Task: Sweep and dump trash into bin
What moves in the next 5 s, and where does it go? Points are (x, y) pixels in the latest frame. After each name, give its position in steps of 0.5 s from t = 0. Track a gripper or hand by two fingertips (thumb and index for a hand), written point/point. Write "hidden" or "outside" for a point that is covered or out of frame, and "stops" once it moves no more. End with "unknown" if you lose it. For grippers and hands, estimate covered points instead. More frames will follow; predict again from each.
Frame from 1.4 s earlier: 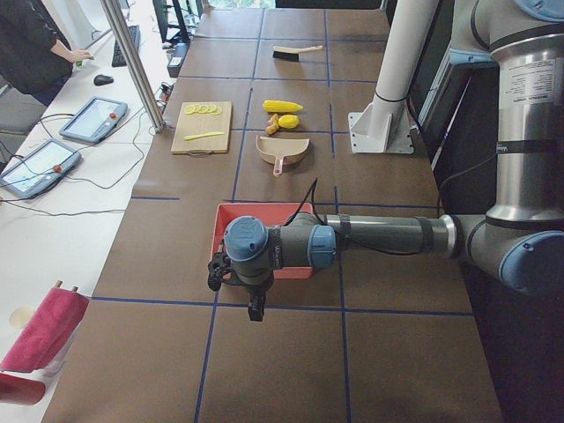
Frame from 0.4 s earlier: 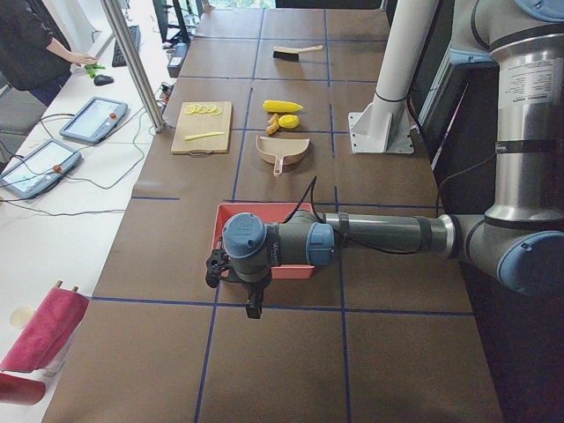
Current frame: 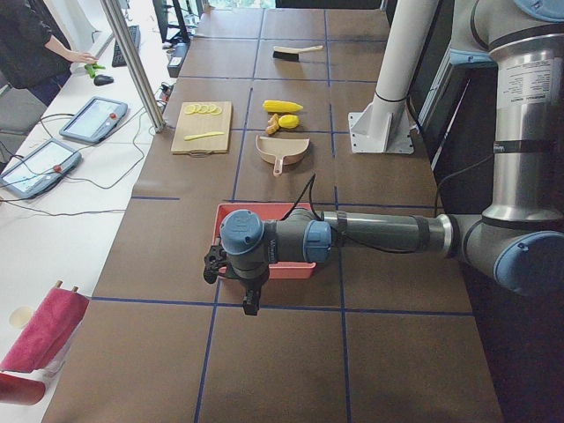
hand brush with black bristles: (293, 53) (293, 53) (293, 53) (293, 53) (293, 53) (293, 53) (293, 53) (293, 53) (292, 50) (288, 46) (285, 42)
robot's left gripper: (256, 308)/(261, 276) (230, 281)/(241, 251) (218, 236)/(234, 213) (220, 201)/(237, 181) (221, 191)/(239, 173) (223, 191)/(241, 172) (224, 191)/(242, 173) (224, 191)/(242, 173) (224, 191)/(241, 173) (223, 189)/(241, 171) (231, 179)/(250, 163)
robot's right gripper: (285, 5)/outside (282, 5)/outside (282, 7)/(284, 3) (281, 21)/(285, 15) (290, 38)/(293, 32) (302, 46)/(304, 39) (305, 55)/(306, 47) (309, 57)/(310, 49) (310, 58)/(311, 53) (309, 55)/(310, 53) (303, 49)/(304, 47)

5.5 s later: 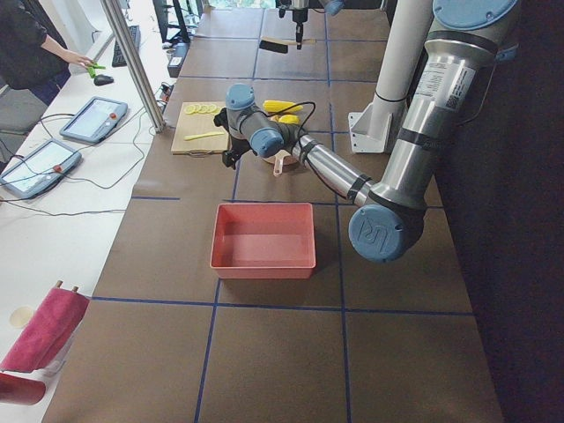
hand brush with black bristles: (282, 45) (279, 48) (277, 50) (278, 54) (281, 57) (283, 60) (285, 68) (288, 80) (290, 89) (292, 93) (294, 98)
hand on the left: (86, 66)/(94, 64) (86, 66)/(95, 64) (86, 66)/(95, 64) (79, 55)/(88, 55) (70, 39)/(77, 42) (61, 24)/(67, 29) (53, 15)/(58, 21) (47, 10)/(51, 15) (43, 30)/(45, 36) (42, 86)/(40, 94) (29, 92)/(30, 98)
robot's left gripper: (234, 168)/(255, 156) (251, 153)/(272, 144) (266, 153)/(288, 148) (266, 159)/(288, 156) (269, 162)/(290, 159) (274, 163)/(295, 161) stops
robot's right gripper: (300, 51)/(301, 49) (296, 53)/(296, 52) (295, 57)/(296, 55) (297, 60)/(298, 58) (298, 61)/(299, 59) (300, 64)/(301, 61) (305, 76)/(306, 73) (309, 88)/(310, 84) (310, 93)/(310, 89) (311, 98)/(311, 94) (313, 103)/(312, 99)

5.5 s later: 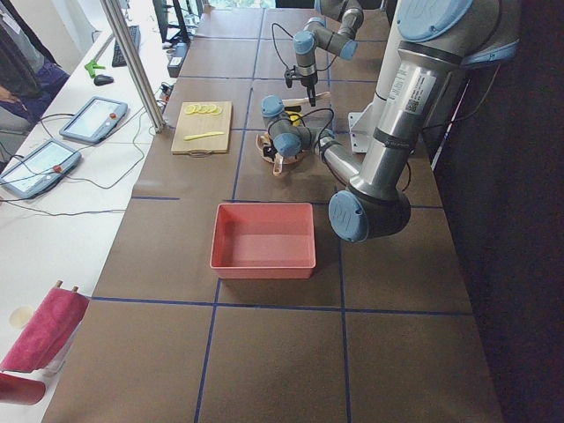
hand brush with black bristles: (296, 103) (298, 109) (299, 113) (300, 116) (300, 120) (299, 123) (294, 122) (288, 120) (285, 116) (283, 112) (281, 107)
yellow toy corn cob: (281, 117) (282, 123) (282, 128) (281, 131) (280, 135) stops
hand on the left: (15, 97)/(18, 101) (8, 103)/(12, 108) (9, 107)/(12, 112) (15, 110)/(19, 115) (20, 112)/(25, 118) (22, 111)/(27, 117) (22, 111)/(27, 117) (21, 110)/(27, 116) outside outside outside
robot's right gripper: (315, 106)/(314, 103) (317, 111)/(316, 108) (319, 115)/(318, 111) (321, 121)/(320, 117) (320, 125)/(319, 121) (319, 129)/(318, 126) (317, 131)/(317, 127) (310, 125)/(309, 122) (307, 119)/(306, 115) (304, 112)/(304, 108) (303, 111)/(303, 108)

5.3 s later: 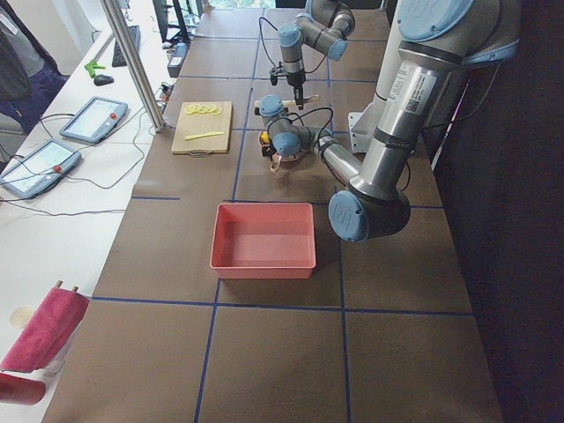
hand brush with black bristles: (280, 105) (280, 101) (280, 96) (279, 92) (278, 91) (277, 95) (279, 107) (282, 113) (286, 118) (289, 121) (292, 123)
yellow toy corn cob: (278, 137) (273, 138) (268, 139) (263, 141) (265, 136) (266, 132) (266, 133) (268, 135) (269, 138) hidden hidden
robot's left gripper: (273, 160)/(294, 158) (273, 163)/(292, 161) (274, 166)/(286, 164) stops
robot's right gripper: (303, 110)/(303, 107) (303, 102)/(303, 99) (303, 99)/(303, 96) (302, 98)/(302, 94) (301, 97)/(301, 94) (296, 96)/(296, 92) (299, 109)/(298, 104) (300, 116)/(298, 112) (304, 119)/(302, 115) (312, 125)/(310, 121) (315, 127)/(313, 123)

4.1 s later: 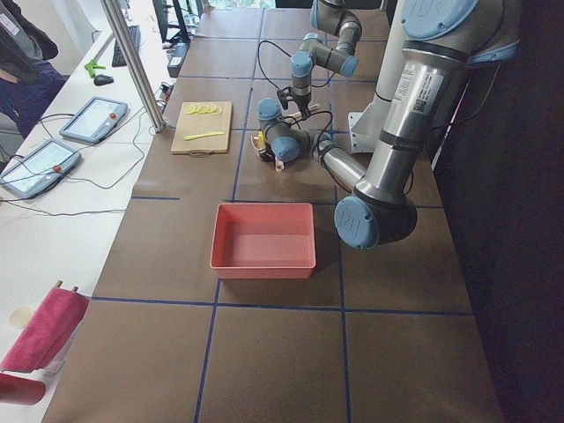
hand brush with black bristles: (286, 120) (290, 122) (293, 124) (293, 122) (289, 115) (285, 109) (279, 95) (269, 66) (258, 42) (255, 33) (255, 28)
beige dustpan: (276, 148) (275, 148) (275, 148) (275, 146) (274, 142) (273, 138) (272, 133) (271, 127) (260, 116) (244, 120) (226, 130)
yellow toy corn cob: (270, 138) hidden hidden hidden hidden hidden (271, 130) (271, 122) (260, 110) (243, 113) (224, 121)
yellow toy lemon: hidden hidden hidden hidden hidden hidden (283, 130) (283, 121) (274, 110) (260, 113) (245, 120)
tan toy ginger root: hidden hidden hidden hidden hidden hidden hidden (266, 130) (255, 121) (238, 126) (220, 135)
robot's left gripper: (277, 166)/(284, 165) (277, 166)/(284, 165) (277, 165)/(285, 164) (277, 163)/(285, 161) (280, 160)/(287, 158) (279, 158)/(286, 156) (278, 156)/(285, 154) (278, 149)/(285, 146) (272, 138)/(280, 134) (249, 135)/(257, 131) (233, 146)/(242, 142)
robot's right gripper: (306, 120)/(304, 116) (313, 126)/(311, 121) (315, 127)/(313, 123) (312, 124)/(310, 121) (308, 119)/(307, 115) (306, 111)/(304, 107) (305, 102)/(303, 98) (293, 71)/(292, 68) (280, 49)/(280, 46) (275, 37)/(275, 34) (275, 34)/(275, 30)

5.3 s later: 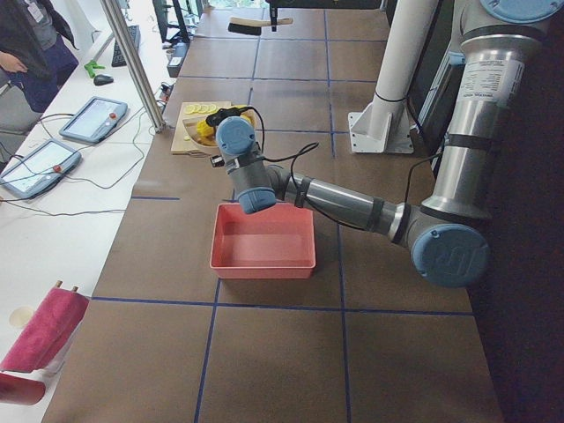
beige dustpan: (218, 135) (218, 167) (218, 199) (219, 231) (224, 239) (232, 243) (242, 243) (252, 243) (259, 244) (262, 239) (259, 210)
yellow toy corn cob: (215, 125) (216, 154) (217, 183) (218, 211) (224, 221) (232, 227) (243, 226) (255, 224) (260, 225) stops
yellow toy lemon: (237, 124) (238, 157) (239, 190) (240, 222) (247, 233) (254, 239) (267, 234) (281, 228) (292, 230) (300, 234) (300, 234)
tan toy ginger root: (211, 140) (213, 171) (215, 202) (217, 233) (225, 241) (234, 244) (246, 239) (258, 234) (265, 239) (268, 248) (269, 249)
hand on the left: (21, 63)/(27, 71) (18, 70)/(23, 77) (14, 76)/(19, 83) (11, 82)/(15, 89) (9, 81)/(12, 88) (8, 81)/(10, 87) (10, 83)/(12, 90) (11, 86)/(14, 94) (14, 87)/(17, 94) (17, 86)/(21, 93) (20, 86)/(23, 93)
robot's left gripper: (231, 162)/(241, 158) (236, 200)/(247, 197) (240, 229)/(251, 226) (236, 259)/(248, 257) (237, 277)/(249, 276) (249, 269)/(261, 268) (260, 262)/(272, 261) (270, 262)/(282, 262) (282, 256)/(295, 257) (283, 256)/(296, 257) (278, 227)/(291, 227)

